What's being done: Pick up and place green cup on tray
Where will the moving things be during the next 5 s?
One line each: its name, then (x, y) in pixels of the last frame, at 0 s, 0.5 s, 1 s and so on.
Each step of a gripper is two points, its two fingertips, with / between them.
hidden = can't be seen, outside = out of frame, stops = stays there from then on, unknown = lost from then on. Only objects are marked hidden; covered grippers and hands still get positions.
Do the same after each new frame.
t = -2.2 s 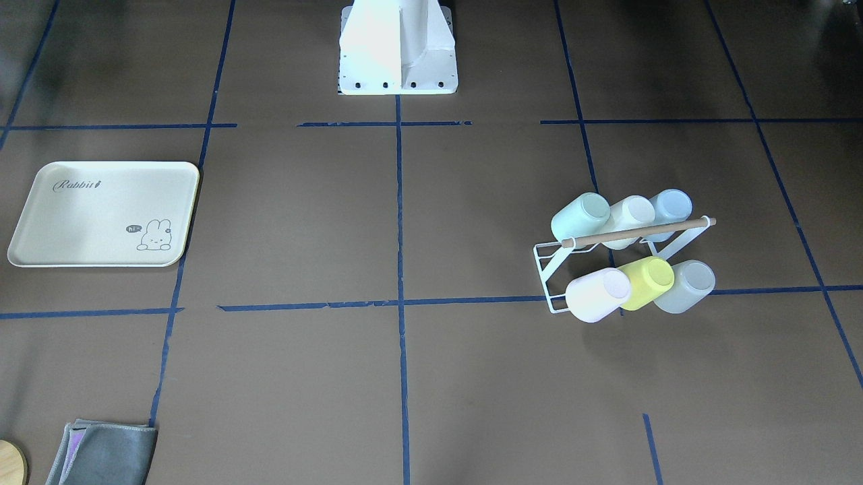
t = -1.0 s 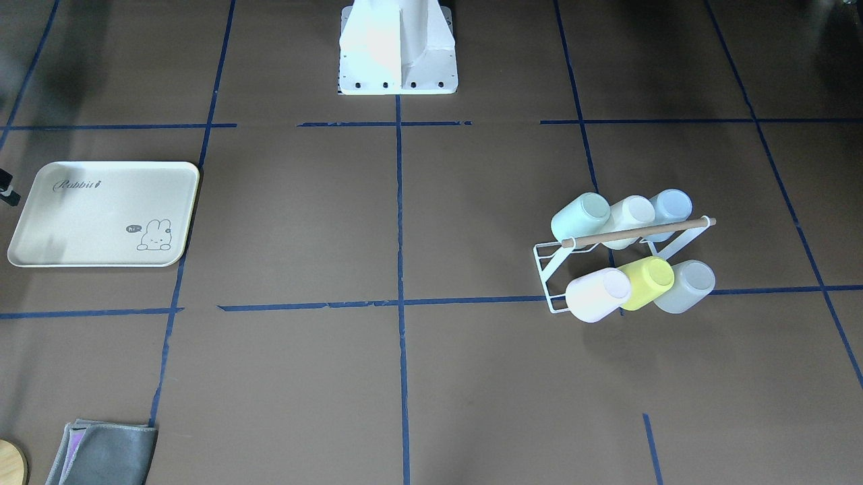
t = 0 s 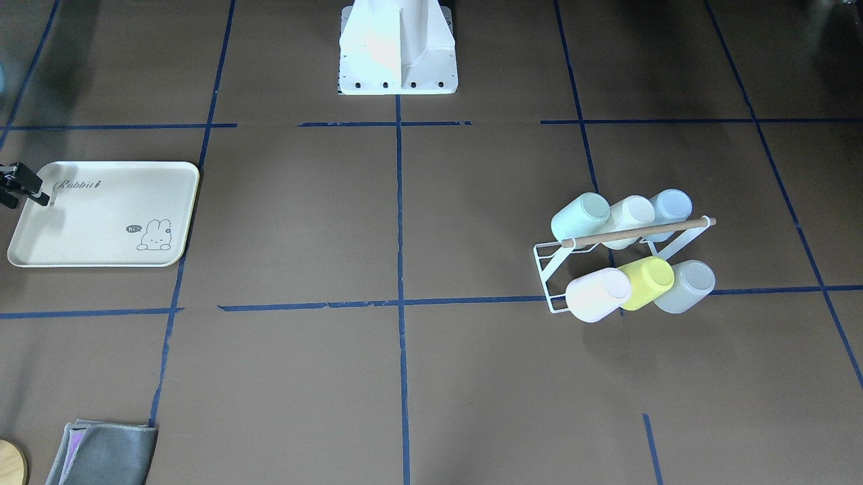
white rabbit tray: (105, 214) (107, 214) (109, 213) (123, 215) (185, 224) (247, 233) (314, 233) (347, 225) (380, 216) (401, 210) (399, 211)
robot's right gripper: (49, 200)/(19, 203) (44, 198)/(20, 200) (37, 200)/(30, 200) (43, 198)/(42, 198) (62, 192)/(60, 192) (140, 208)/(139, 208) (262, 213)/(260, 213) (325, 198)/(323, 198) (329, 196)/(327, 196) (324, 197)/(322, 197) (323, 197)/(319, 198)

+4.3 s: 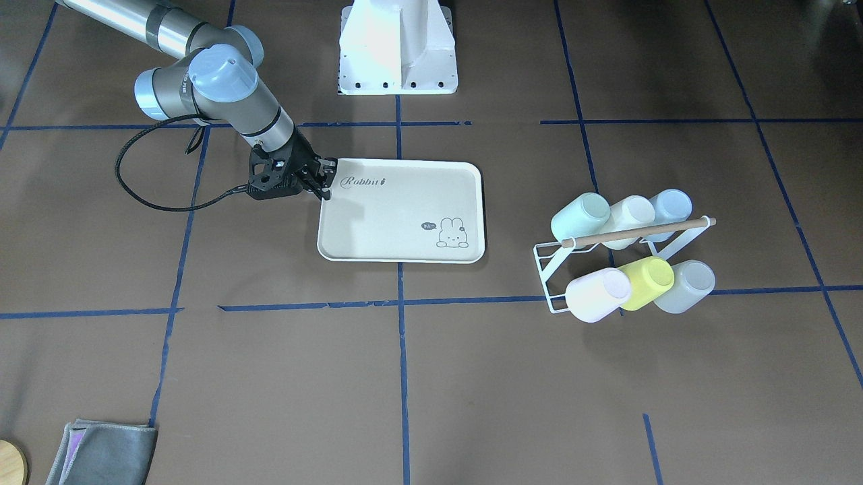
robot's left gripper: outside outside outside outside outside outside outside outside outside outside/(855, 197) (816, 240)/(740, 204)
robot's right gripper: (327, 197)/(325, 197) (322, 197)/(320, 198) (328, 197)/(313, 199) (311, 204)/(269, 208) (194, 199)/(140, 210) (24, 172)/outside outside outside outside outside outside

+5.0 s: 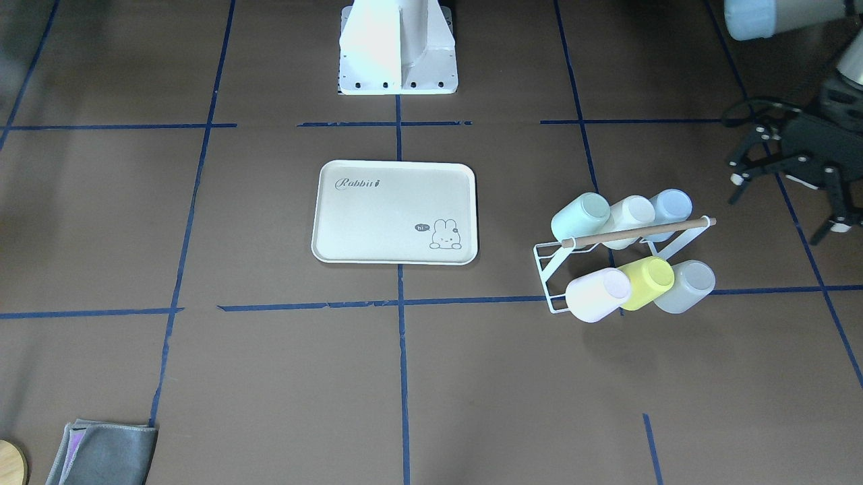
robot's left gripper: (809, 239)/(734, 203) (682, 189)/(627, 155) (619, 174)/(603, 146) (589, 177)/(605, 149) (580, 188)/(608, 160) (576, 202)/(605, 173) (573, 215)/(599, 186) (569, 235)/(594, 207) (572, 243)/(597, 215) (574, 247)/(598, 219) (577, 247)/(596, 224)

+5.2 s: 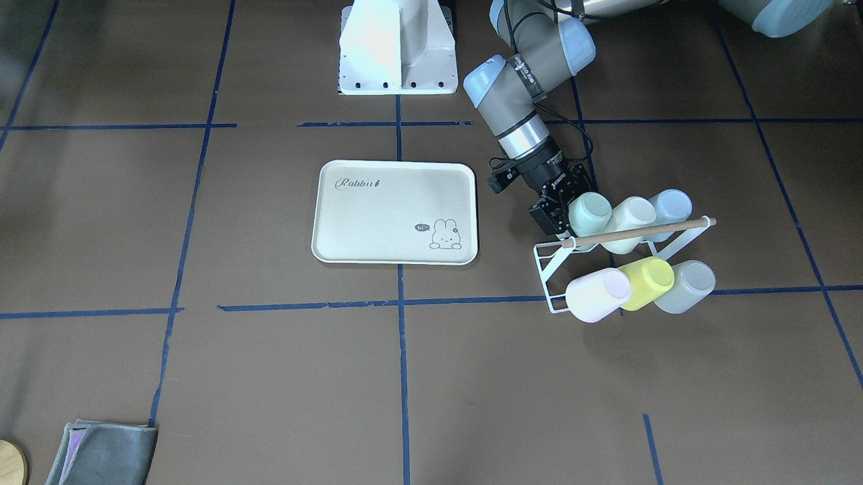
green cup: (588, 216) (598, 199) (608, 182) (605, 167) (586, 153) (568, 139) (526, 157) (484, 176) (452, 193) (433, 202) (414, 211)
robot's left gripper: (578, 246)/(596, 224) (582, 243)/(599, 223) (599, 222)/(616, 203) (609, 191)/(623, 174) (612, 171)/(603, 158) (578, 161)/(552, 150) (537, 157)/(500, 145) (495, 190)/(457, 175) (468, 213)/(434, 197) (443, 227)/(412, 211) (423, 234)/(395, 218)

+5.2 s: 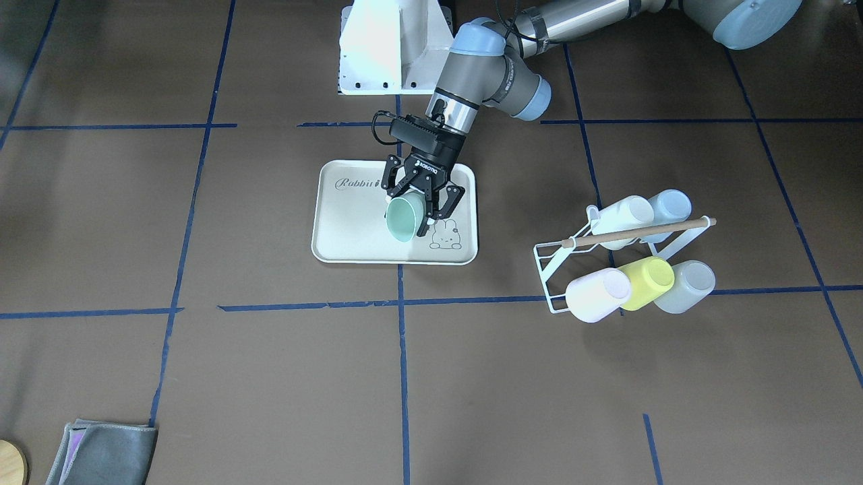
robot's left gripper: (417, 235)/(389, 220) (402, 240)/(375, 223) (406, 238)/(379, 220) (405, 232)/(379, 211) (402, 229)/(376, 207) (405, 229)/(376, 205) (407, 230)/(377, 206) (409, 230)/(377, 204) (415, 227)/(380, 197) (431, 222)/(397, 188) (463, 225)/(426, 189)

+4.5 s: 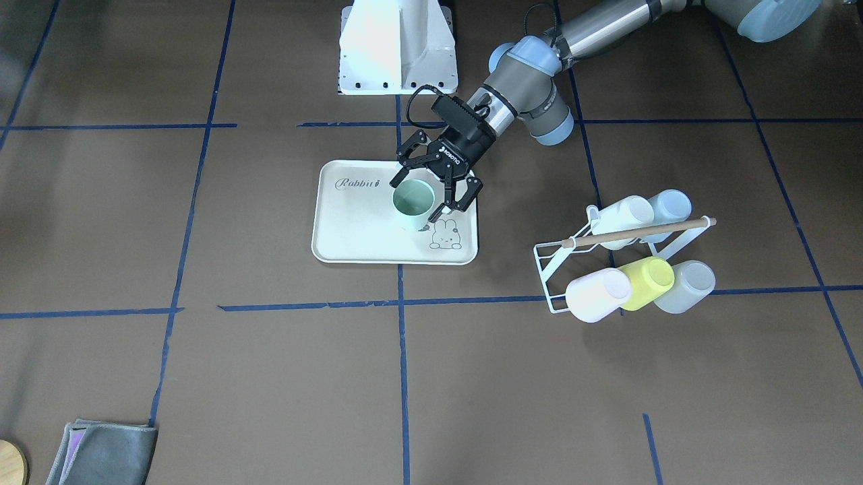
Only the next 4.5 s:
robot's left gripper: (430, 221)/(396, 188) (460, 226)/(424, 190) (511, 201)/(474, 165) (628, 190)/(584, 158) (745, 216)/(687, 184) outside/(847, 197) outside outside outside outside

